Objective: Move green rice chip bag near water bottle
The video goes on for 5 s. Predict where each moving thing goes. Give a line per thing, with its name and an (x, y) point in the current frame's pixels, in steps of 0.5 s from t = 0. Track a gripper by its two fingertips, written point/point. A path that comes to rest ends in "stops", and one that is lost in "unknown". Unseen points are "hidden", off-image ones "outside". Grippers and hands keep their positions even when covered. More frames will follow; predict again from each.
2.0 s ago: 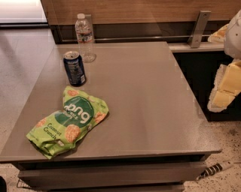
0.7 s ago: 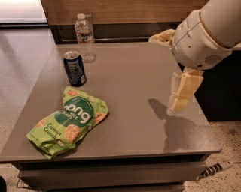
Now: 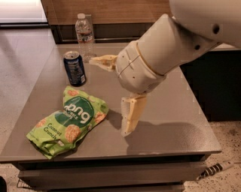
green rice chip bag: (68, 122) (68, 122) (68, 122) (68, 122) (68, 122) (68, 122) (67, 122) (64, 121) (61, 120) (64, 116) (67, 113)
robot gripper with yellow fingers: (90, 61)/(124, 135) (65, 73)/(104, 145) (56, 76)/(98, 141) (45, 82)/(90, 139) (39, 93)/(86, 147) (31, 105)/(77, 156) (33, 118)/(71, 157) (37, 121)/(63, 153) (41, 124)/(57, 147) (43, 121)/(59, 144) (46, 119)/(62, 141)

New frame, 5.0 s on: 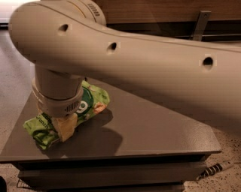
green rice chip bag: (67, 113) (79, 87) (98, 66) (109, 56) (119, 45) (130, 35) (140, 25) (142, 25) (138, 35) (133, 44) (133, 45)
robot gripper with yellow fingers: (46, 119)/(62, 141) (59, 96)/(74, 118) (77, 73)/(92, 95) (87, 59)/(102, 82) (97, 45)/(111, 69) (108, 32)/(122, 57) (120, 21)/(133, 45) (124, 20)/(135, 44) (125, 29)/(132, 52) (121, 38)/(127, 60) (120, 38)/(127, 61)

